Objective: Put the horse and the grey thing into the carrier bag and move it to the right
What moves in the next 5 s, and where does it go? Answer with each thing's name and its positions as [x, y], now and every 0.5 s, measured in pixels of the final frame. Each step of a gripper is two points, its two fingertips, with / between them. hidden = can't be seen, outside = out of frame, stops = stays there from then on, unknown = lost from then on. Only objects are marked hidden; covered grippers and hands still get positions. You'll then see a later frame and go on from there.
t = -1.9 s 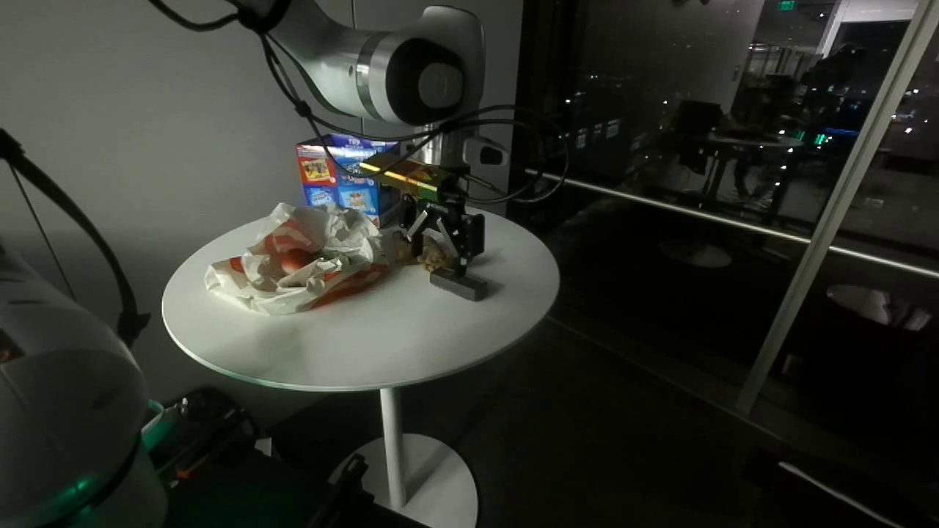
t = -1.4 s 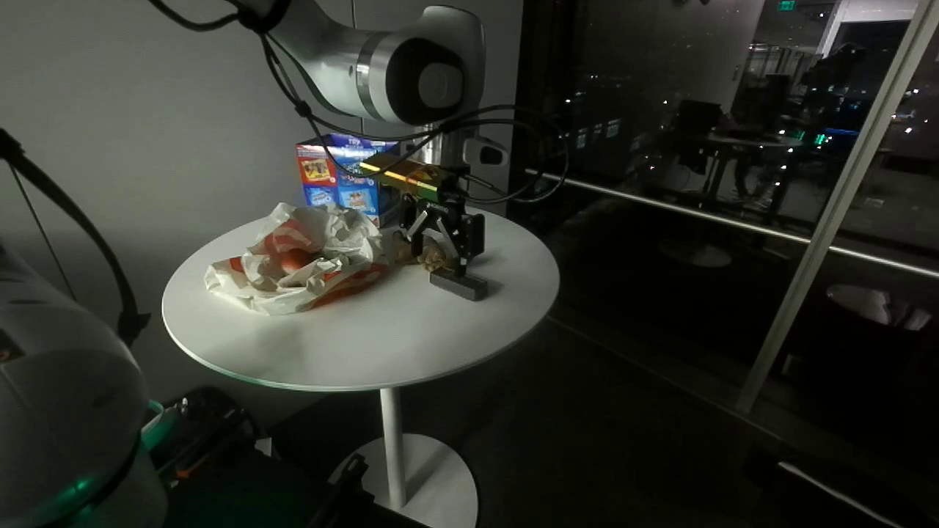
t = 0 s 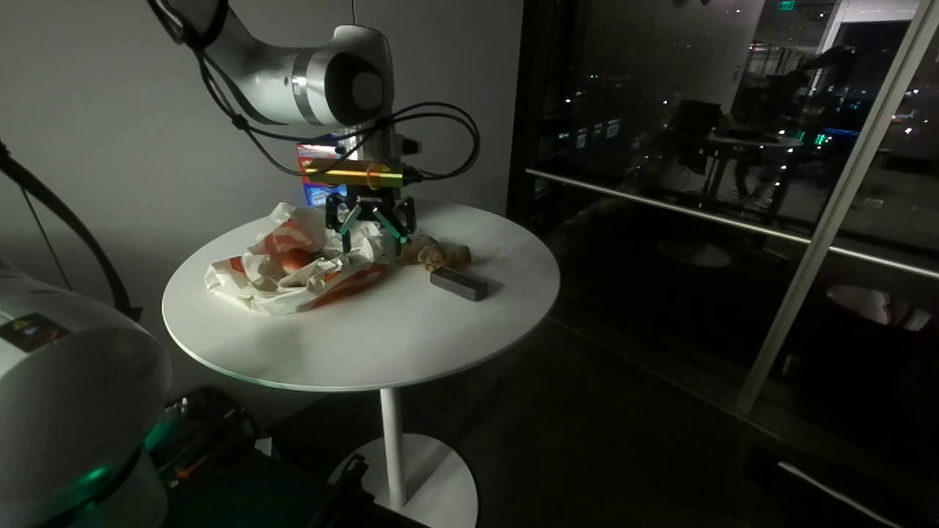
brown plush horse: [433, 255] [433, 255] [433, 255] [433, 255] [433, 255] [433, 255] [433, 255] [434, 253] [431, 241] [407, 200] [335, 214]
gripper: [399, 255]/[352, 252] [392, 249]/[347, 254] [396, 246]/[351, 252] [411, 226]/[371, 232] [435, 225]/[398, 229] [447, 235]/[412, 237] [446, 249]/[411, 250] [440, 252]/[419, 253] [431, 240]/[425, 240] [409, 197]/[404, 197] [338, 211]/[333, 211]

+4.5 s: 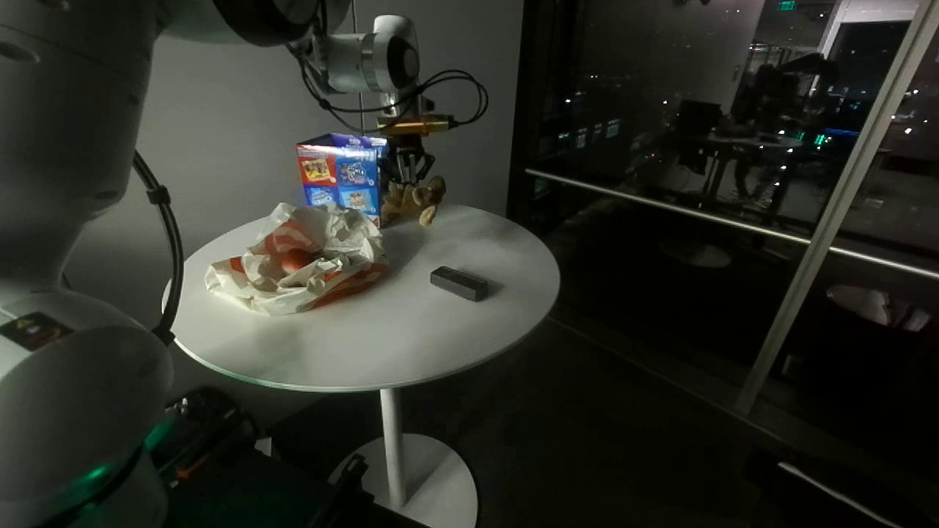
brown plush horse: [412, 199] [340, 213] [317, 228] [298, 244] [290, 255] stops
white and red plastic carrier bag: [299, 260] [299, 260] [288, 256] [276, 253] stops
gripper: [413, 198]/[408, 199] [342, 208]/[336, 208] [315, 262]/[310, 262] [296, 258]/[292, 259] [312, 236]/[291, 243] [363, 192]/[328, 207] [431, 191]/[394, 206] [435, 195]/[397, 209] [456, 210]/[418, 225] [490, 225]/[451, 239] [473, 257]/[439, 267]

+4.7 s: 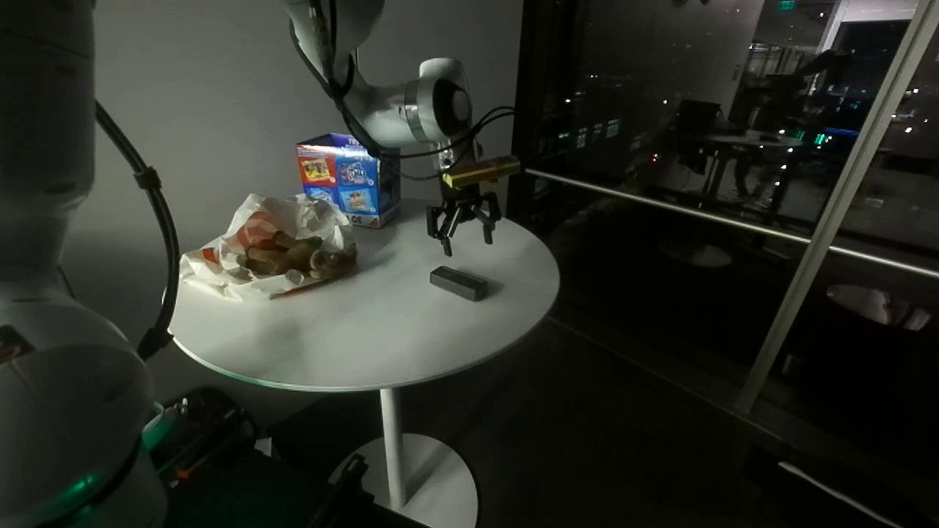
grey rectangular block: [459, 283] [459, 283] [459, 283] [460, 283] [465, 280] [461, 266] [427, 247] [369, 239] [326, 234] [292, 221] [280, 225]
gripper: [489, 243]/[452, 255] [466, 261]/[435, 271] [464, 268]/[438, 280] [468, 268]/[446, 285] [473, 273]/[457, 288] [475, 266]/[461, 278] [434, 241]/[420, 253] [370, 237]/[359, 251] [326, 229]/[319, 246] [285, 211]/[281, 228] [277, 219]/[275, 238]

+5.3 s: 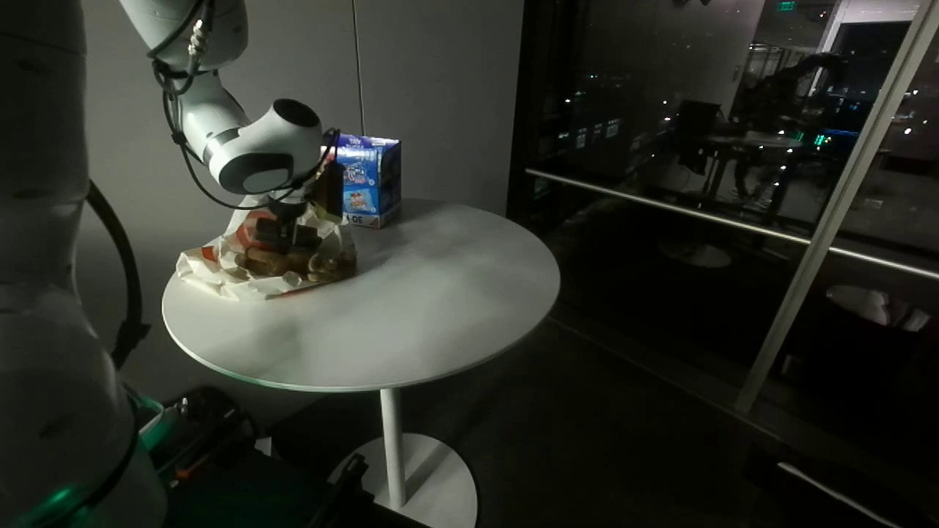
gripper: [285, 227]/[282, 252] [286, 226]/[283, 257] [284, 210]/[279, 241] [303, 151]/[292, 185] [358, 160]/[343, 194] [343, 190]/[326, 221] [323, 233]/[307, 259] [281, 262]/[274, 294] [238, 240]/[237, 275] [236, 236]/[237, 272] [245, 255]/[248, 291]

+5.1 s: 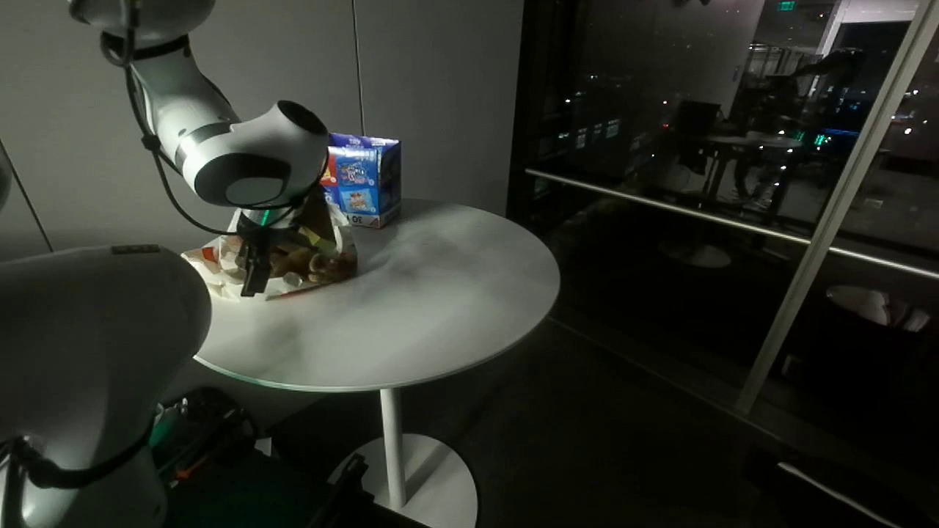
brown plush horse: [291, 263] [291, 263] [291, 263] [293, 262] [294, 258] [297, 244] [304, 220] [317, 199] hidden hidden hidden
white and red plastic carrier bag: [268, 251] [268, 251] [268, 252] [269, 252] [269, 250] [270, 243] [273, 233] [286, 229] [322, 237] [359, 245] [371, 248]
gripper: [245, 257]/[248, 293] [255, 262]/[265, 297] [285, 259]/[297, 293] [296, 277]/[303, 300] [299, 280]/[300, 284] [297, 263]/[298, 265] [296, 222]/[297, 223] [298, 185]/[299, 186] [346, 159]/[348, 161] [386, 171]/[392, 181] [384, 176]/[391, 187]

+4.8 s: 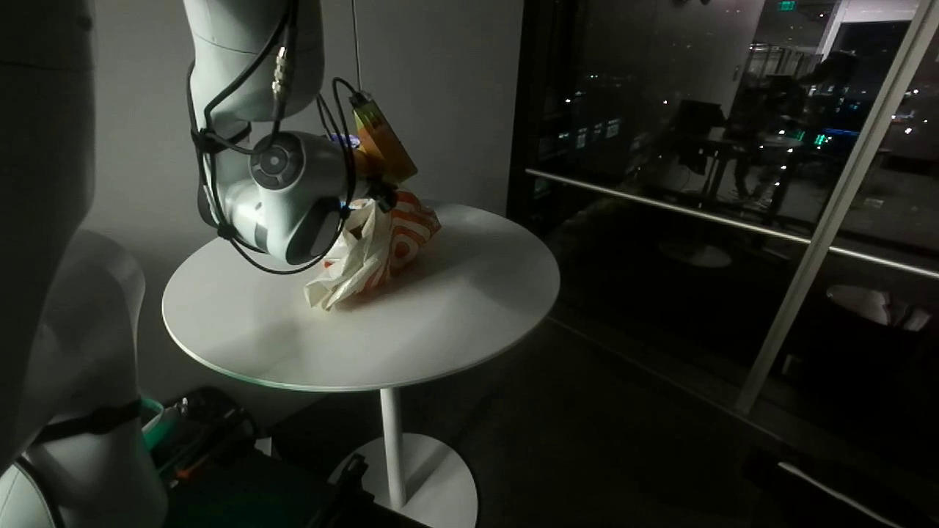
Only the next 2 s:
gripper: [384, 176]/[391, 187] [384, 176]/[391, 187] [383, 170]/[395, 188] [357, 140]/[387, 166] [351, 156]/[387, 172]

